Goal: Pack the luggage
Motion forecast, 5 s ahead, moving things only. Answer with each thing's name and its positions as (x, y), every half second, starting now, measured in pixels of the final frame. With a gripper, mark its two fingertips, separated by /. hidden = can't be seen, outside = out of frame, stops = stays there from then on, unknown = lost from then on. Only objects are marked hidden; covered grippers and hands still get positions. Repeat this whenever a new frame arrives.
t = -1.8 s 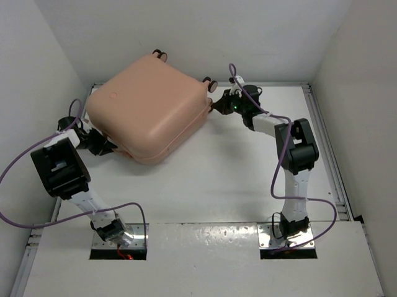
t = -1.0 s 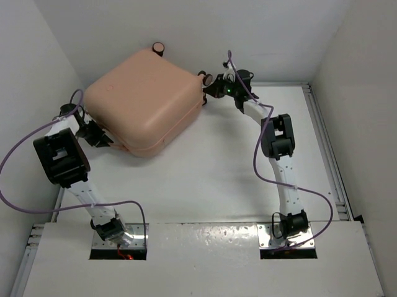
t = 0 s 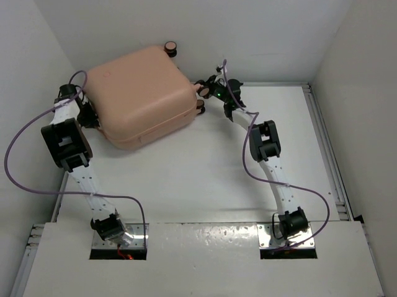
pink wheeled suitcase: (143, 97) (145, 95) (151, 94) (164, 95) (169, 96) (168, 97) (168, 97) (168, 97) (168, 97) (167, 98) (163, 103)
robot's left gripper: (97, 126)/(99, 125) (97, 119)/(99, 118) (94, 116)/(100, 115) (94, 116)/(113, 114) (52, 59)/(80, 55) (146, 60)/(162, 71) (202, 79)/(209, 96) (222, 85)/(227, 104) (216, 85)/(222, 105) (182, 74)/(196, 88) (145, 83)/(165, 93)
robot's right gripper: (196, 86)/(196, 86) (195, 83)/(195, 83) (202, 88)/(210, 87) (239, 85)/(251, 85) (243, 91)/(256, 89) (260, 103)/(274, 103) (259, 117)/(275, 118) (260, 116)/(275, 117) (247, 71)/(259, 74) (221, 87)/(226, 89) (213, 107)/(215, 106)

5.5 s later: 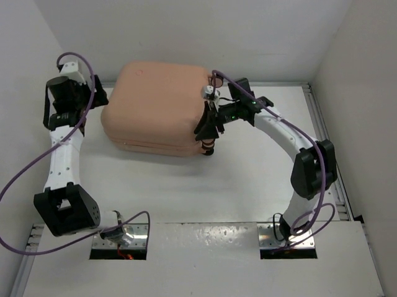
pink wheeled suitcase: (158, 109) (158, 109) (158, 109) (158, 109) (158, 109) (153, 114) (154, 113) (166, 104) (175, 100) (182, 100) (187, 100)
robot's left gripper: (81, 96)/(104, 92) (81, 107)/(103, 105) (83, 108)/(106, 108) (68, 117)/(91, 113) (62, 136)/(83, 129) (83, 151)/(99, 145) (108, 149)/(119, 140) (115, 120)/(127, 114) (118, 121)/(131, 117) (130, 127)/(144, 124) (100, 109)/(118, 106)
robot's right gripper: (196, 137)/(195, 132) (216, 83)/(224, 71) (220, 99)/(227, 88) (212, 149)/(216, 140) (203, 149)/(206, 141) (199, 158)/(198, 152) (217, 147)/(219, 138) (245, 78)/(256, 77) (225, 115)/(229, 114) (227, 130)/(233, 130) (240, 130)/(248, 126)

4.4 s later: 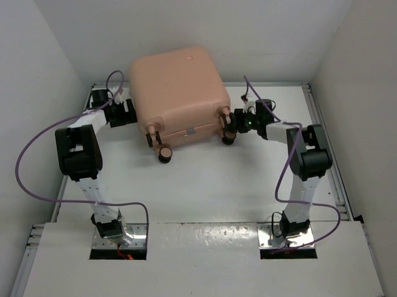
robot's left gripper: (127, 122)/(141, 120) (109, 117)/(125, 113) (106, 97)/(127, 99) (106, 107)/(127, 109) (106, 108)/(128, 108) (111, 112)/(132, 111) (117, 120)/(136, 119) (120, 121)/(140, 121) (120, 122)/(140, 121) stops
robot's right gripper: (225, 128)/(230, 128) (249, 122)/(258, 120) (200, 162)/(209, 149) (195, 174)/(207, 158) (204, 158)/(223, 146) (196, 141)/(214, 137) (209, 168)/(223, 163) (202, 157)/(214, 153) (186, 149)/(198, 146) (183, 144)/(193, 141) (184, 138)/(191, 136)

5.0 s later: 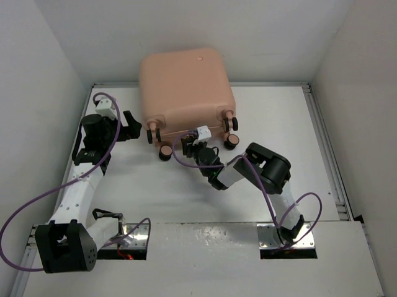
robot's left gripper: (120, 125)/(140, 123) (124, 127)/(143, 129) (136, 133)/(156, 138) (142, 120)/(164, 122) (146, 132)/(165, 131) (150, 131)/(162, 129) (145, 130)/(156, 127) (144, 129)/(154, 126) (142, 129)/(152, 126) (137, 125)/(148, 123) (131, 114)/(142, 114)
robot's right gripper: (184, 138)/(190, 136) (189, 136)/(189, 136) (190, 136)/(190, 136) (190, 137)/(190, 137) (192, 137)/(192, 137) (196, 137)/(196, 137) (214, 137)/(214, 137) (227, 138)/(227, 138) (233, 134)/(233, 134) (234, 129)/(234, 129) (229, 121)/(229, 121)

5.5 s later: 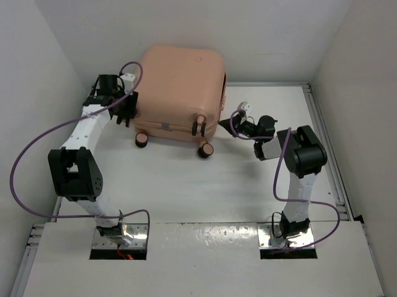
pink wheeled suitcase: (179, 95) (175, 96) (170, 97) (169, 97) (169, 97) (171, 98) (172, 98) (173, 99) (177, 104) (182, 107) (186, 101)
robot's left gripper: (122, 111)/(132, 114) (117, 111)/(127, 114) (108, 109)/(118, 112) (106, 107)/(119, 111) (98, 88)/(120, 91) (151, 96)/(169, 104) (165, 125)/(182, 133) (169, 135)/(181, 140) (162, 137)/(169, 144) (130, 130)/(134, 141) (132, 106)/(134, 118)
robot's right gripper: (222, 121)/(222, 121) (224, 103)/(224, 103) (226, 77)/(226, 77) (225, 76)/(225, 76) (229, 83)/(229, 83) (232, 87)/(232, 87) (235, 91)/(235, 91) (235, 92)/(235, 92) (238, 109)/(238, 109) (231, 137)/(231, 137) (241, 130)/(241, 130)

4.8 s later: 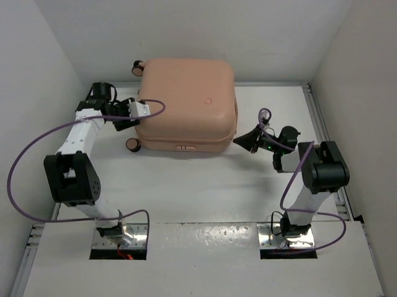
pink wheeled suitcase: (185, 106) (188, 94) (188, 88) stops
robot's left gripper: (127, 114)/(130, 125) (132, 102)/(135, 113) (132, 95)/(136, 107) (131, 98)/(135, 110) (116, 100)/(133, 109) (137, 67)/(156, 81) (207, 67)/(224, 81) (233, 105)/(250, 119) (143, 58)/(170, 62) (113, 76)/(139, 76) (113, 77)/(138, 77)
robot's right gripper: (235, 139)/(235, 139) (243, 118)/(243, 118) (242, 92)/(242, 92) (239, 73)/(239, 73) (240, 82)/(247, 79) (255, 93)/(261, 91) (278, 111)/(292, 112) (274, 133)/(285, 135) (244, 106)/(253, 109) (240, 87)/(247, 88) (237, 89)/(239, 89)

